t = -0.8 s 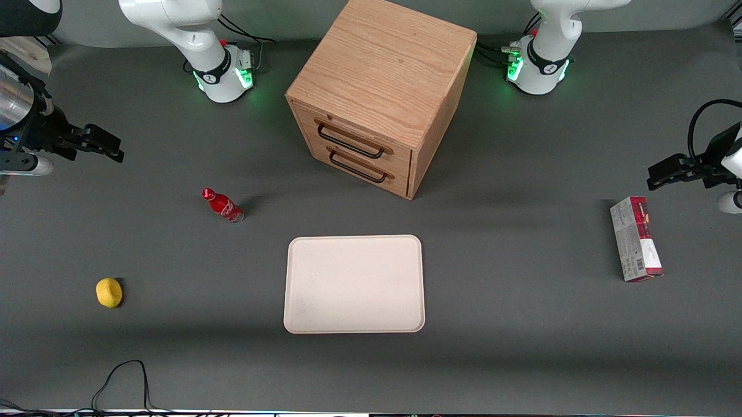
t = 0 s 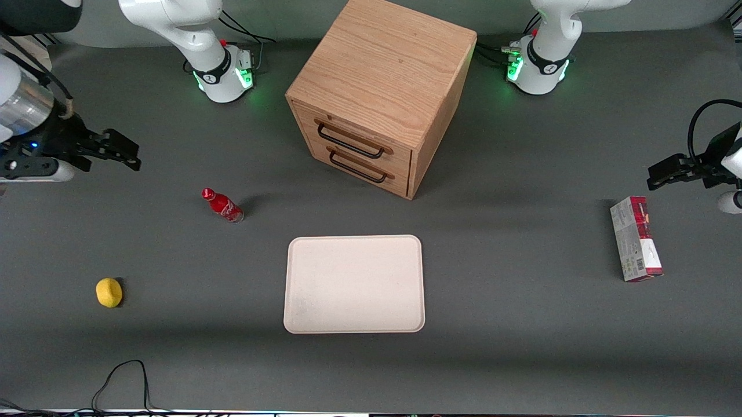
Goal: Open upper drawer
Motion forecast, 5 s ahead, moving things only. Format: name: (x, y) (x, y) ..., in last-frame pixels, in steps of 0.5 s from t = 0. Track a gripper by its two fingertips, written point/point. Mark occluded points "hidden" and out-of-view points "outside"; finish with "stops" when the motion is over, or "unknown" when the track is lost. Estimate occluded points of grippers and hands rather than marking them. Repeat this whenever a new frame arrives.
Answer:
wooden upper drawer with black handle: (377, 90) (377, 90) (377, 90) (377, 90) (377, 90) (377, 90) (377, 90) (373, 98) (358, 127) (342, 157) (334, 173)
gripper: (91, 167)/(137, 166) (182, 168)/(228, 162) (269, 136)/(309, 115) (304, 136)/(331, 101) (316, 148)/(337, 112) (324, 165)/(341, 131) (328, 172)/(344, 139) (327, 181)/(343, 148) (304, 215)/(318, 181) (283, 243)/(299, 209) (267, 263)/(285, 229)

